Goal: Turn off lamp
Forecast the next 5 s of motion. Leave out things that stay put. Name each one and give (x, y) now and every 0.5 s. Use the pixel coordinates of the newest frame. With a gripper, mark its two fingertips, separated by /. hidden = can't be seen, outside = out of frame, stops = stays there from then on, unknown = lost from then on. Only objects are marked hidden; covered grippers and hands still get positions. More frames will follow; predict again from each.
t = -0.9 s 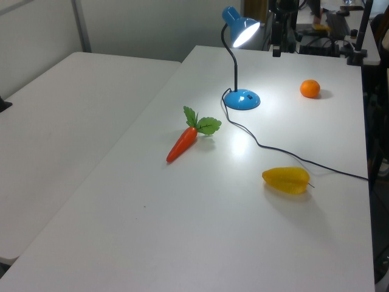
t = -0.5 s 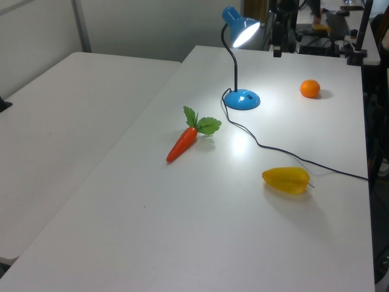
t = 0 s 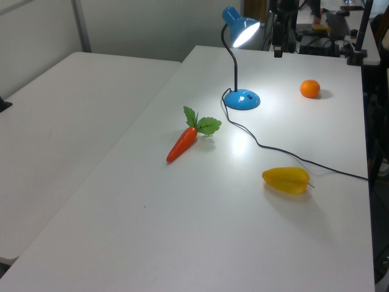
gripper: (284, 43)/(278, 57) (283, 48)/(279, 57) (281, 54)/(281, 54) (286, 59)/(286, 59) (279, 85)/(279, 85) (271, 100)/(271, 101) (260, 100)/(259, 100) (252, 96)/(252, 96) (251, 99)/(251, 99) stops

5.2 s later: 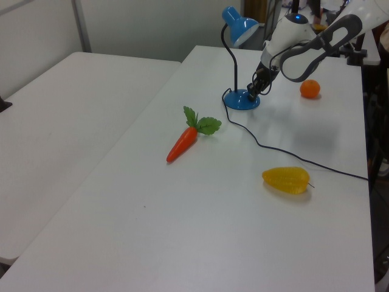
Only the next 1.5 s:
gripper: (251, 100)/(251, 100) (254, 104)/(254, 104) (261, 86)/(261, 86) (271, 58)/(271, 58)

